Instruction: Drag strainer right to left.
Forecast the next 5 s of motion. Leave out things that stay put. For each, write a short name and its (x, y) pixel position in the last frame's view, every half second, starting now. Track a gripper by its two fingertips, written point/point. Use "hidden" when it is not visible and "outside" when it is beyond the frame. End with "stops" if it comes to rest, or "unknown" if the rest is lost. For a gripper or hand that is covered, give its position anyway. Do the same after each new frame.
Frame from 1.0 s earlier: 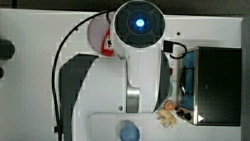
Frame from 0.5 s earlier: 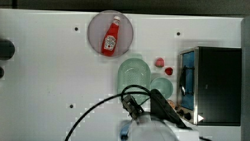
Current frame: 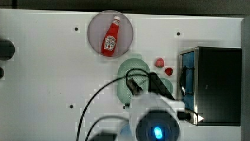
green oval strainer: (134, 81) (134, 81) (134, 81) (133, 81) (127, 80) (117, 80) (109, 79) (95, 79) (81, 79) (67, 80) (62, 79)
gripper: (148, 106)/(134, 86) (135, 100)/(129, 83) (126, 88)/(122, 71) (126, 92)/(123, 76) (115, 91)/(113, 76) (110, 92)/(107, 76) (98, 89)/(97, 73) (86, 93)/(85, 77) (73, 92)/(73, 76) (61, 92)/(61, 76) (54, 89)/(55, 74)

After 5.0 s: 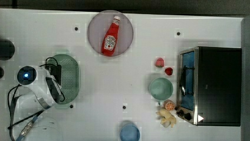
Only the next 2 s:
green oval strainer: (63, 79) (55, 79) (52, 79) stops
gripper: (54, 89)/(55, 73) (50, 88)/(51, 73) (45, 89)/(46, 73) (48, 92)/(48, 75) (67, 73)/(56, 51)

